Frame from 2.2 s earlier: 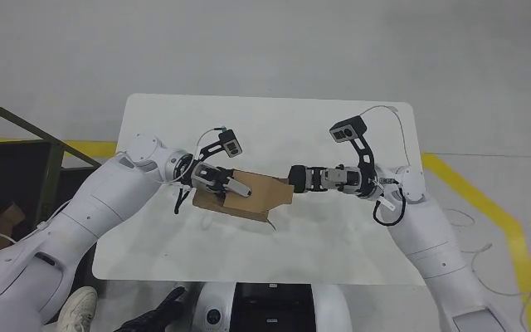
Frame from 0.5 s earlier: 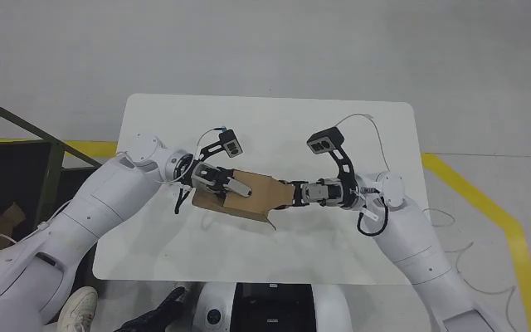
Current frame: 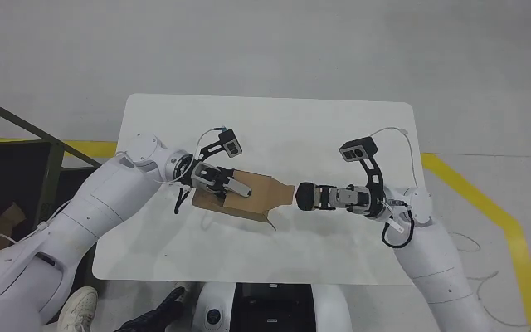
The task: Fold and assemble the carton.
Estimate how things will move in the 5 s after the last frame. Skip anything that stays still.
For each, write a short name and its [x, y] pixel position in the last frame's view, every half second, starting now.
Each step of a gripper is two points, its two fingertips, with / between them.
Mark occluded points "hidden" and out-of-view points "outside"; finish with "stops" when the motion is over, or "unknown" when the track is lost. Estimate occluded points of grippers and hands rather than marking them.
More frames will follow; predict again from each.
robot's right gripper: [341, 197]/[295, 196] [323, 254]/[279, 247] [306, 266]/[261, 254] [320, 225]/[275, 221] [321, 206]/[274, 205] [316, 209]/[268, 212] [330, 209]/[279, 209] [330, 195]/[280, 198] [313, 192]/[269, 195] [332, 196]/[283, 193] [303, 179]/[300, 159]

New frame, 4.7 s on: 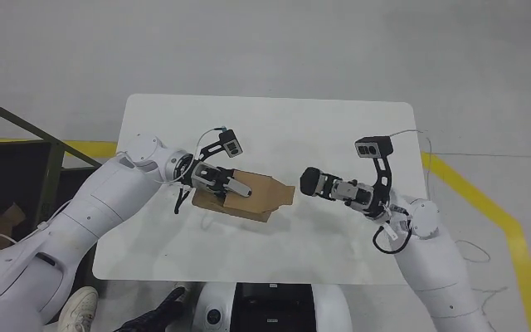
robot's left gripper: [252, 195]/[252, 195] [252, 195]/[252, 195] [252, 195]/[252, 195] [252, 195]/[252, 195] [252, 195]/[252, 195] [252, 195]/[252, 195] [252, 195]/[252, 195] [252, 195]/[252, 195] [252, 195]/[252, 195] [267, 190]/[267, 189] [260, 196]/[260, 196]
robot's right gripper: [339, 188]/[299, 178] [283, 186]/[292, 159] [273, 195]/[292, 164] [276, 194]/[297, 165] [272, 200]/[293, 172] [266, 206]/[286, 175] [260, 204]/[280, 173] [263, 200]/[283, 172] [296, 191]/[314, 165] [313, 194]/[330, 165] [317, 198]/[332, 170]

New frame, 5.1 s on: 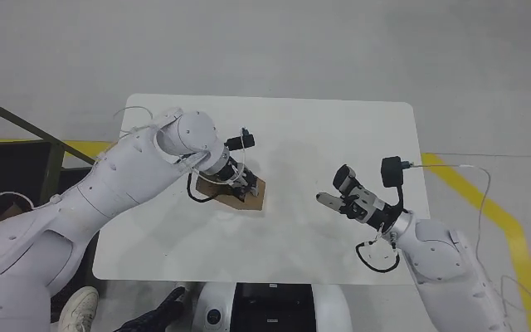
brown cardboard carton: [234, 188] [243, 184] [253, 180] [264, 175] [264, 175] [264, 175] [264, 175] [264, 175] [264, 175] [268, 172] [285, 161]
robot's left gripper: [257, 195]/[258, 195] [264, 191]/[264, 191] [263, 183]/[286, 188] [269, 161]/[310, 170] [259, 123]/[294, 140] [220, 119]/[246, 146] [182, 123]/[205, 149] [175, 125]/[199, 151] stops
robot's right gripper: [317, 199]/[332, 172] [318, 202]/[331, 176] [318, 204]/[329, 179] [318, 202]/[329, 178] [315, 202]/[326, 178] [304, 203]/[317, 178] [286, 205]/[304, 180] [262, 210]/[289, 179] [241, 201]/[279, 170] [253, 187]/[294, 165] [296, 165]/[341, 156]

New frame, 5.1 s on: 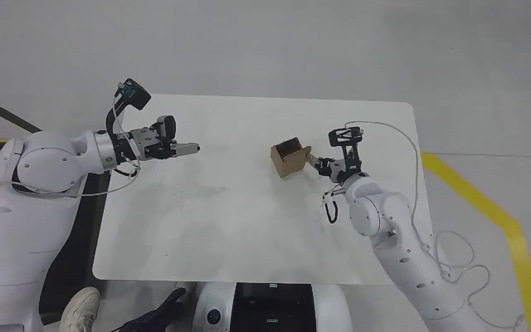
brown cardboard carton: [290, 158] [284, 163] [283, 164] [285, 163] [296, 161] [307, 158] [322, 160] [327, 161] [328, 161] [328, 161] [319, 158]
robot's right gripper: [304, 157]/[350, 150] [298, 166]/[343, 157] [294, 180]/[338, 170] [261, 181]/[305, 174] [262, 162]/[305, 166] [291, 160]/[333, 168] [325, 164]/[367, 177] [324, 165]/[371, 164] [321, 163]/[366, 158] [326, 159]/[350, 158] [336, 156]/[336, 156]

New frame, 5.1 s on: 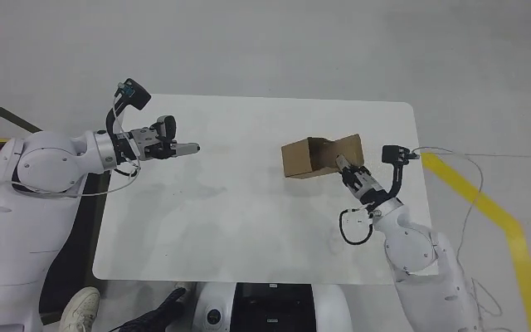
brown cardboard carton: [317, 157] [319, 175] [313, 183] [313, 183] [302, 173] [295, 169] [297, 168] [294, 168] [286, 171] [277, 176] [274, 179]
robot's left gripper: [175, 125]/[199, 151] [175, 125]/[199, 151] [175, 125]/[199, 151] [175, 125]/[199, 151] [194, 129]/[213, 164] [220, 137]/[229, 184] [235, 138]/[243, 194] [234, 138]/[244, 193] [241, 153]/[248, 208] [248, 153]/[252, 209] [249, 152]/[253, 207]
robot's right gripper: [337, 156]/[337, 156] [337, 174]/[337, 175] [330, 181]/[329, 181] [330, 181]/[329, 181] [319, 173]/[319, 173] [310, 175]/[310, 175] [313, 175]/[313, 175] [312, 175]/[312, 175] [301, 178]/[301, 178] [295, 180]/[295, 181] [291, 184]/[291, 184]

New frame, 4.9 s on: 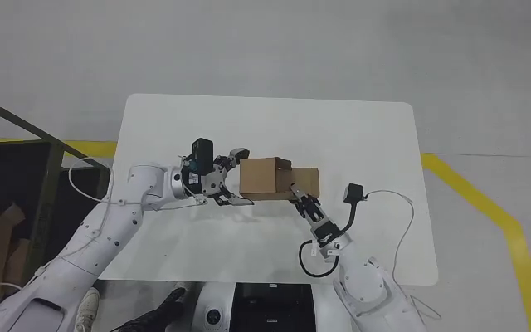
brown cardboard carton: [274, 179] [274, 180] [274, 180] [273, 180] [265, 175] [264, 177] [270, 187] [272, 193] stops
robot's left gripper: [249, 152]/[252, 207] [253, 157]/[255, 208] [256, 165]/[257, 199] [254, 165]/[255, 199] [243, 158]/[245, 191] [245, 161]/[247, 195] [251, 171]/[252, 205] [255, 174]/[255, 209] stops
robot's right gripper: [292, 184]/[292, 184] [291, 183]/[291, 183] [290, 184]/[290, 184] [296, 177]/[297, 185] [333, 174]/[330, 183] [291, 194]/[291, 194] [284, 188]/[284, 188] [273, 191]/[273, 191] [299, 172]/[299, 172] [291, 166]/[291, 166] [274, 184]/[274, 184]

